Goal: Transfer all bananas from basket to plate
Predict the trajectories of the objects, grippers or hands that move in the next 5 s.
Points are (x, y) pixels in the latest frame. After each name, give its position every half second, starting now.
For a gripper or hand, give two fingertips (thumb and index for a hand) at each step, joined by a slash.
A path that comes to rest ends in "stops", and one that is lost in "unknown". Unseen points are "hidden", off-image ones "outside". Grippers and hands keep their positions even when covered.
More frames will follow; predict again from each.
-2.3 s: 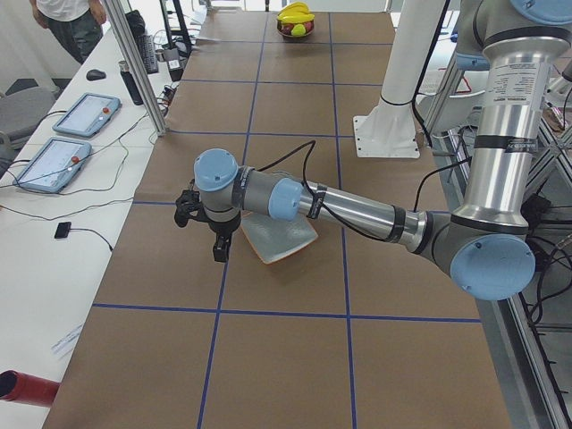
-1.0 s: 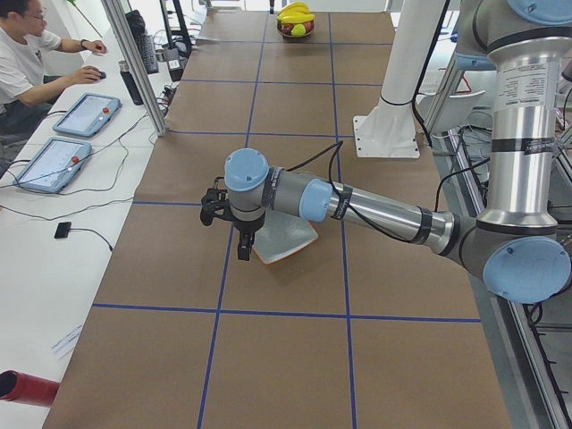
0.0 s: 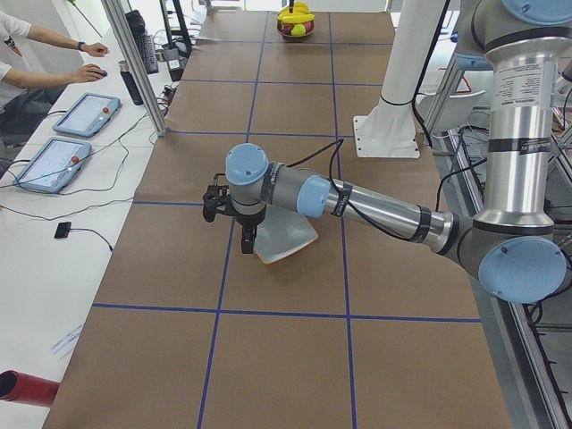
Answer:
yellow banana: (294, 8) (294, 8) (294, 8) (294, 8) (294, 8) (294, 8) (294, 8) (292, 9) (284, 12) (275, 31) (265, 53)
human hand on the right: (102, 54)/(109, 51) (102, 54)/(109, 51) (106, 53)/(113, 50) (119, 49)/(128, 47) (133, 46)/(142, 44) (139, 44)/(149, 43) stops
robot's left gripper: (249, 249)/(253, 220) (250, 247)/(253, 218) (250, 246)/(253, 217) (250, 245)/(254, 216) (251, 245)/(254, 216) (251, 245)/(255, 216) (252, 245)/(255, 216) (252, 244)/(256, 215) (247, 235)/(251, 206) (225, 198)/(230, 172) (224, 158)/(227, 135)
robot's right gripper: (291, 13)/(291, 6) (301, 15)/(301, 8) (303, 18)/(302, 11) (303, 19)/(303, 12) (304, 20)/(304, 14) (305, 21)/(304, 16) (304, 21)/(304, 17) (300, 19)/(300, 17) (290, 15)/(290, 12) (268, 27)/(268, 25) (260, 53)/(260, 51)

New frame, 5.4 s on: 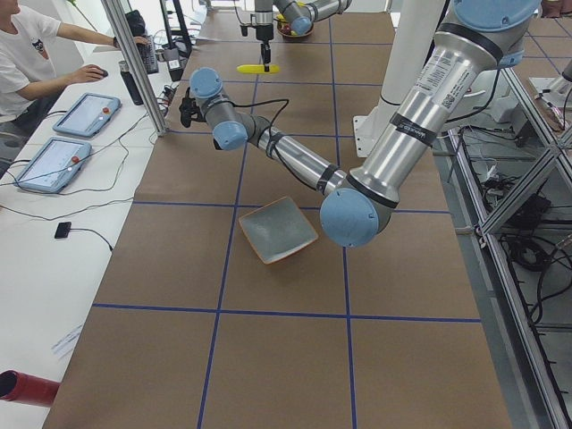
yellow banana: (258, 69) (263, 82) (266, 91) (266, 94) (266, 98) (265, 100) (262, 98) (260, 97) (259, 117) (257, 138) (256, 159)
human hand on the right: (139, 44)/(147, 42) (139, 44)/(147, 42) (136, 45)/(145, 44) (129, 51)/(138, 50) (123, 56)/(130, 56) (117, 60)/(124, 61) (117, 59)/(124, 59) (117, 59)/(124, 59) (124, 55)/(132, 54) (131, 50)/(140, 49) (138, 45)/(148, 44)
robot's left gripper: (223, 146)/(224, 122) (228, 129)/(228, 105) (238, 114)/(237, 90) (244, 108)/(244, 85) (252, 107)/(254, 85) (255, 108)/(256, 89) (255, 109)/(257, 90) (257, 106)/(258, 90) (258, 102)/(259, 93) (258, 114)/(259, 105) (252, 160)/(253, 150)
robot's right gripper: (267, 71)/(266, 69) (274, 86)/(272, 83) (276, 98)/(274, 96) (275, 102)/(273, 101) (276, 103)/(274, 102) (273, 102)/(270, 100) (270, 100)/(267, 98) (269, 99)/(267, 98) (269, 97)/(267, 96) (274, 79)/(269, 78) (269, 69)/(267, 67)

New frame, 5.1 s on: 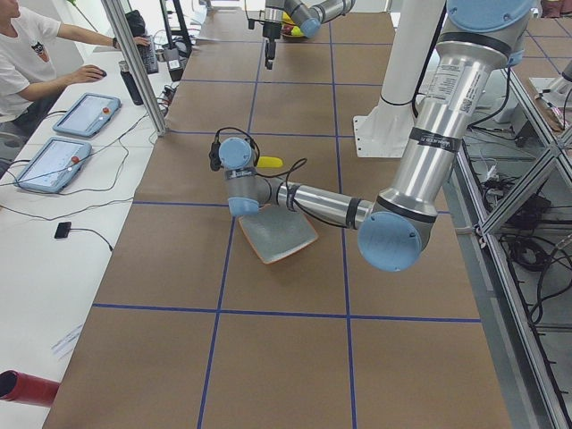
yellow banana: (256, 162) (260, 193) (265, 216) (272, 220) (280, 224) (281, 226) (281, 227) (280, 228) hidden hidden hidden
human hand on the right: (139, 45)/(149, 43) (137, 44)/(146, 41) (135, 43)/(143, 39) (135, 43)/(143, 39) (135, 43)/(143, 39) (134, 43)/(142, 40) (133, 44)/(141, 40) (133, 45)/(140, 40) (118, 45)/(125, 43) (98, 46)/(104, 47) (77, 47)/(83, 51)
robot's left gripper: (252, 168)/(252, 158) (254, 212)/(254, 202) (258, 222)/(258, 212) (258, 224)/(258, 213) (259, 229)/(260, 209) (260, 228)/(260, 208) (257, 222)/(258, 200) (227, 215)/(229, 192) (197, 226)/(199, 202) (180, 242)/(188, 218) (182, 250)/(191, 228)
robot's right gripper: (269, 69)/(267, 66) (268, 70)/(267, 67) (268, 70)/(267, 67) (268, 70)/(268, 67) (268, 70)/(268, 67) (266, 68)/(266, 65) (258, 58)/(260, 54) (257, 40)/(259, 34) (260, 25)/(261, 18) (266, 16)/(266, 8) (277, 13)/(276, 4)

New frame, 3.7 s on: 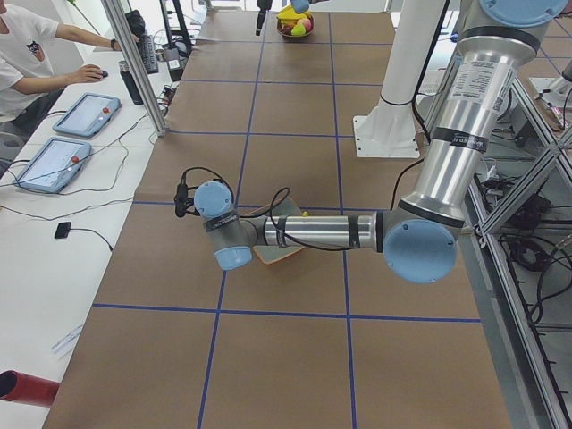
human hand on the left: (95, 70)/(104, 74) (94, 70)/(103, 74) (94, 70)/(103, 75) (93, 70)/(103, 75) (86, 49)/(94, 55) (78, 27)/(83, 32) (72, 13)/(77, 18) outside outside outside outside
human hand on the right: (132, 45)/(139, 40) (112, 46)/(118, 44) (91, 46)/(97, 48) (71, 47)/(76, 52) (73, 35)/(77, 40) (78, 21)/(81, 26) (80, 12)/(83, 17) outside outside outside outside
robot's left gripper: (216, 217)/(218, 194) (190, 230)/(194, 207) (180, 246)/(188, 223) (183, 251)/(193, 229) (184, 252)/(194, 230) (194, 251)/(202, 230) (201, 251)/(210, 230) (199, 249)/(209, 228) (198, 248)/(208, 227) stops
robot's right gripper: (258, 34)/(260, 28) (261, 22)/(262, 14) (270, 14)/(270, 5) (279, 13)/(278, 5) (283, 2)/outside outside (293, 1)/outside (297, 4)/(299, 1) (298, 6)/(300, 3) (297, 6)/(298, 5) outside

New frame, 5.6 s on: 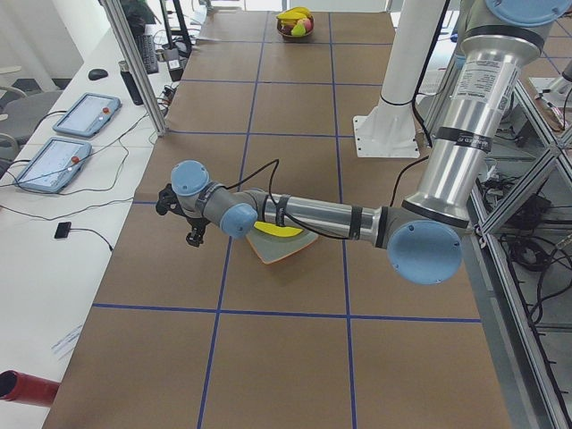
curved yellow banana: hidden hidden (258, 22) (254, 53) (259, 66) (263, 67) (267, 68) (270, 69) (271, 69) (271, 69) (262, 98)
robot's left gripper: (200, 241)/(210, 220) (205, 218)/(209, 196) (212, 179)/(215, 154) (219, 141)/(221, 118) (233, 113)/(233, 91) (255, 93)/(250, 72) (263, 83)/(258, 62) (265, 81)/(260, 61) (267, 79)/(262, 61) (267, 74)/(264, 64) (267, 75)/(265, 66)
robot's right gripper: outside outside (258, 21)/(260, 20) (253, 57)/(257, 56) (260, 64)/(263, 63) (267, 65)/(270, 66) (270, 67)/(273, 68) (272, 68)/(274, 69) (272, 67)/(274, 68) (272, 66)/(274, 67) (272, 54)/(275, 58)

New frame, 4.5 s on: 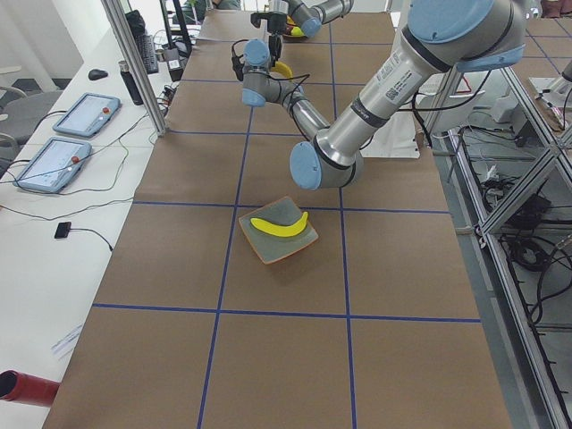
curved yellow banana: (271, 69) (262, 98) (252, 127) (251, 163) (259, 207) (265, 242) (268, 240) (272, 238) (273, 237) stops
robot's left gripper: (267, 74)/(264, 64) (267, 75)/(265, 66) (255, 115)/(253, 106) (241, 178)/(240, 167) (246, 227)/(246, 217) (262, 244)/(260, 233) (266, 245)/(265, 235) (268, 242)/(267, 232) (268, 242)/(266, 225) (268, 231)/(267, 207) (257, 209)/(255, 185)
robot's right gripper: (272, 66)/(274, 67) (272, 53)/(276, 58) (268, 48)/(273, 52) (263, 51)/(268, 53) (259, 51)/(263, 51) (258, 51)/(263, 51) (259, 52)/(263, 51) (259, 51)/(263, 51) (259, 51)/(263, 50) (259, 49)/(263, 49) (264, 36)/(267, 35)

